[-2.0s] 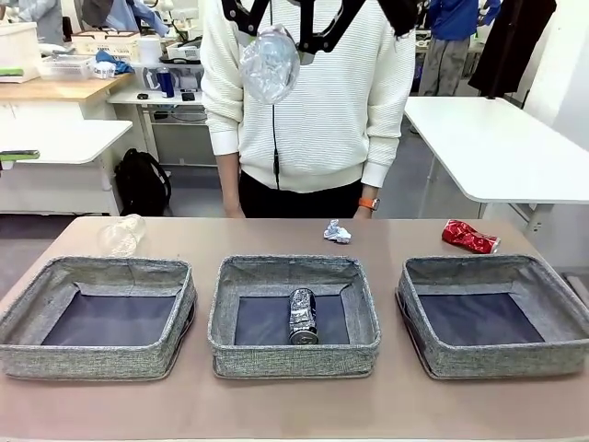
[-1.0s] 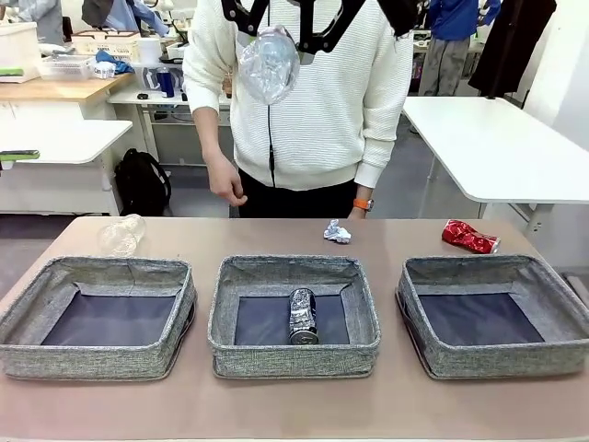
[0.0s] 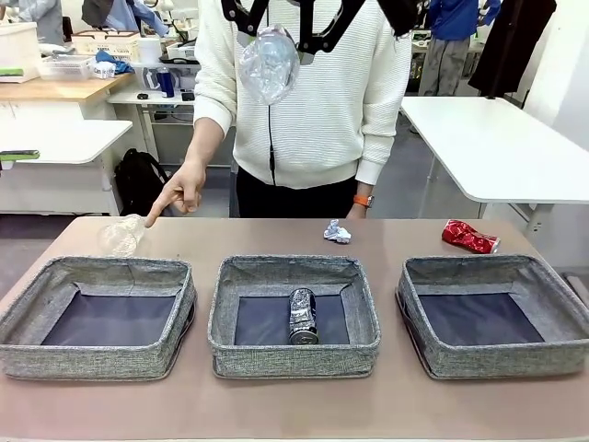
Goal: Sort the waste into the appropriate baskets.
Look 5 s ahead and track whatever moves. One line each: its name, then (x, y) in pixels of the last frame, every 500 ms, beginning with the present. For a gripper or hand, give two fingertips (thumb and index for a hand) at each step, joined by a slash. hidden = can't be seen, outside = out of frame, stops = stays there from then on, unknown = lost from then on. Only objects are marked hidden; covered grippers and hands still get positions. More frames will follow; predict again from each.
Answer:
clear plastic bottle with pink label: (269, 62) (245, 89) (97, 217) (115, 204) (108, 283) (110, 308) (112, 333) (113, 338) stops
hand on the left: (191, 208)/(147, 226) (191, 210)/(149, 229) (188, 211)/(148, 231) (190, 211)/(150, 232) (192, 210)/(152, 231) (192, 209)/(152, 229) (192, 208)/(153, 228) (197, 203)/(165, 219) (225, 218)/(219, 232) (221, 224)/(216, 236) (224, 225)/(219, 237)
hand on the right: (345, 232)/(350, 244) (345, 232)/(350, 244) (346, 232)/(351, 244) (345, 233)/(350, 245) (344, 233)/(349, 245) (343, 232)/(347, 244) (341, 231)/(345, 243) (334, 229)/(339, 241) (319, 227)/(324, 239) stops
robot's left gripper: (21, 76)/(37, 151) outside/(2, 163) outside outside outside outside outside outside outside outside outside
robot's right gripper: (286, 85)/(251, 74) (253, 107)/(218, 100) (110, 217)/(79, 221) (117, 209)/(86, 215) (97, 274)/(77, 288) (96, 263)/(73, 278) (106, 252)/(64, 279) (137, 218)/(85, 234) (285, 230)/(236, 234) (311, 263)/(261, 264) (338, 192)/(307, 148)

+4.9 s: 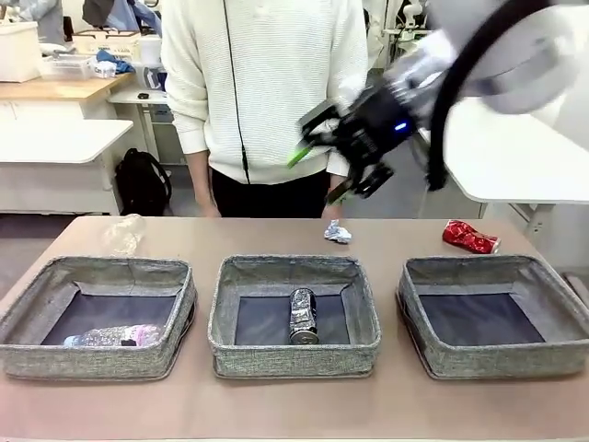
hand on the left: (222, 225)/(216, 237) (235, 224)/(229, 237) (245, 224)/(240, 237) (247, 223)/(242, 236) (248, 223)/(242, 236) (246, 220)/(242, 231) (229, 202)/(223, 210) (187, 186)/(150, 197) (185, 189)/(148, 199) stops
hand on the right: (321, 227)/(326, 239) (332, 228)/(337, 240) (342, 229)/(346, 240) stops
robot's left gripper: outside outside outside outside outside outside outside outside outside (23, 194)/outside (44, 198)/outside
robot's right gripper: (322, 208)/(282, 174) (446, 185)/(464, 116) outside (567, 221)/(587, 145) (584, 219)/outside stops

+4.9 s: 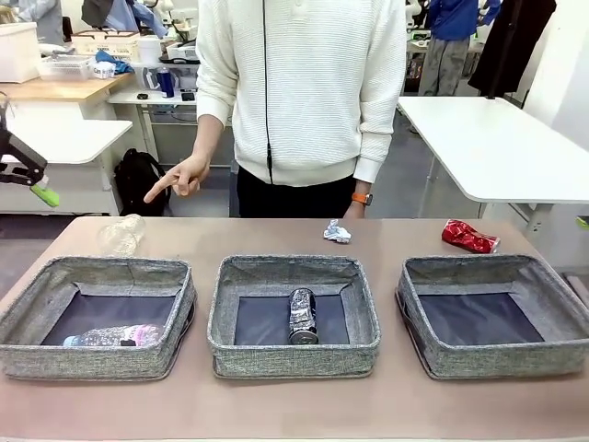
crushed clear plastic cup: (122, 237) (122, 237) (122, 237) (122, 237) (122, 237) (122, 237) (122, 237) (122, 237) (122, 236) (115, 234) (83, 200)
hand on the left: (183, 192)/(145, 202) (183, 192)/(145, 202) (182, 192)/(145, 202) (182, 193)/(145, 204) (184, 194)/(147, 205) (185, 194)/(148, 205) (185, 194)/(149, 206) (187, 195)/(151, 207) (188, 195)/(153, 207) (187, 195)/(151, 207) (213, 200)/(209, 208)
hand on the right: (341, 229)/(346, 241) (341, 229)/(346, 241) (341, 229)/(345, 240) (340, 228)/(344, 240) (339, 228)/(343, 240) (338, 228)/(342, 240) (337, 227)/(341, 239) (337, 227)/(341, 239) (337, 227)/(341, 239) (336, 227)/(341, 239) (329, 227)/(334, 239)
robot's left gripper: (51, 203)/outside (29, 173)/outside (42, 186)/outside (88, 196)/(54, 194) (110, 198)/(79, 197) (126, 204)/(95, 206) (138, 223)/(106, 225) (140, 237)/(111, 237) (130, 239)/(117, 239) (124, 239)/(110, 239) (103, 209)/(88, 211)

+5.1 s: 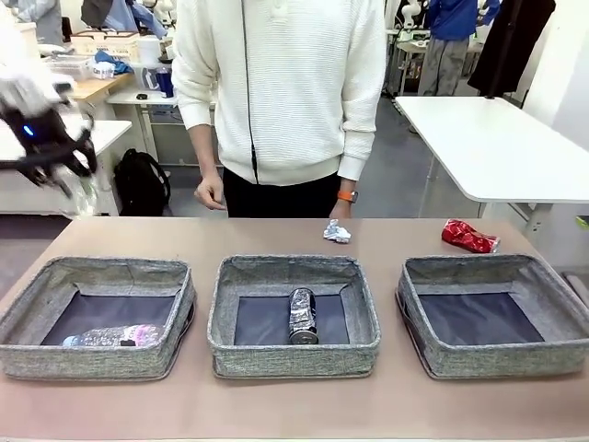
crushed clear plastic cup: (75, 192) (47, 199) (78, 180) (201, 122) (293, 91) (321, 83) stops
hand on the left: (219, 202)/(224, 208) (219, 223)/(214, 235) (215, 223)/(210, 235) (218, 223)/(213, 235) (233, 222)/(228, 235) (242, 222)/(236, 235) (245, 222)/(239, 235) (248, 222)/(242, 235) (258, 214)/(257, 224) (234, 204)/(214, 215) (196, 201)/(154, 219)
hand on the right: (328, 227)/(332, 239) (315, 225)/(319, 238) (317, 226)/(321, 238) (323, 227)/(328, 239) (334, 229)/(339, 241) (340, 230)/(344, 242) (342, 230)/(346, 242) (344, 229)/(348, 241) (343, 229)/(348, 241) (341, 228)/(345, 240) (338, 228)/(343, 240)
robot's left gripper: (92, 196)/(75, 199) (69, 195)/(46, 204) (71, 197)/(48, 206) (224, 112)/(198, 123) (341, 94)/(312, 104) (344, 85)/(315, 96) stops

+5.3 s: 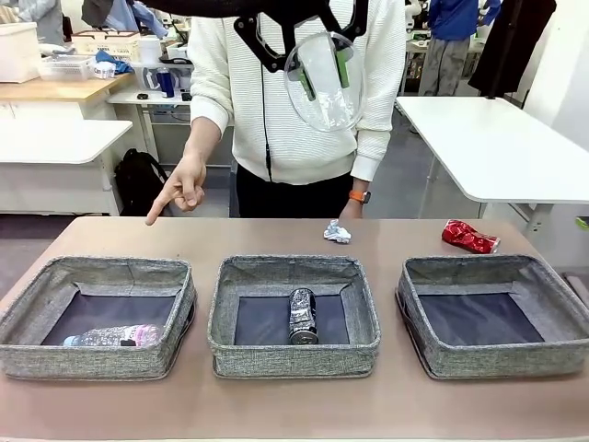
crushed clear plastic cup: (323, 82) (185, 163) (48, 245) (22, 286) (53, 266) (87, 279) (110, 301) (114, 300) stops
hand on the left: (190, 203)/(148, 224) (190, 202)/(148, 223) (190, 201)/(148, 222) (189, 201)/(148, 222) (191, 202)/(151, 222) (192, 201)/(152, 222) (197, 202)/(164, 221) (228, 207)/(227, 215) (219, 219)/(216, 230) (215, 222)/(210, 234) (224, 222)/(219, 234)
hand on the right: (338, 227)/(342, 239) (340, 228)/(344, 240) (341, 228)/(346, 240) (340, 228)/(344, 240) (340, 228)/(344, 240) (339, 228)/(344, 240) (334, 227)/(339, 239) (320, 227)/(325, 239) (311, 226)/(315, 238) (313, 226)/(317, 238) (318, 224)/(324, 237)
robot's left gripper: (346, 86)/(317, 97) (328, 92)/(300, 101) (76, 238)/(47, 244) (18, 278)/outside (60, 253)/(38, 269) (96, 237)/(53, 276) (95, 233)/(54, 272) (109, 205)/(76, 253) (75, 79)/(91, 144) (101, 114)/(108, 178) (108, 134)/(109, 197)

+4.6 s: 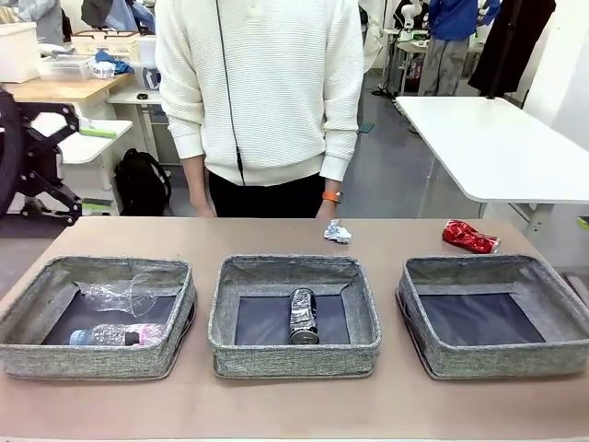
hand on the left: (214, 222)/(210, 234) (226, 222)/(221, 234) (238, 223)/(233, 234) (249, 223)/(244, 235) stops
hand on the right: (314, 227)/(318, 239) (319, 223)/(325, 236) (324, 220)/(333, 234) (329, 217)/(340, 231) (374, 200)/(400, 214) (411, 186)/(449, 201) (413, 186)/(450, 201) (412, 186)/(449, 201) stops
robot's right gripper: (583, 220)/outside (583, 220)/outside (583, 220)/outside (583, 220)/outside (583, 220)/outside (583, 220)/outside (583, 220)/outside (514, 222)/(499, 173) (516, 257)/(473, 235) (502, 241)/(466, 228) (513, 200)/(484, 209)

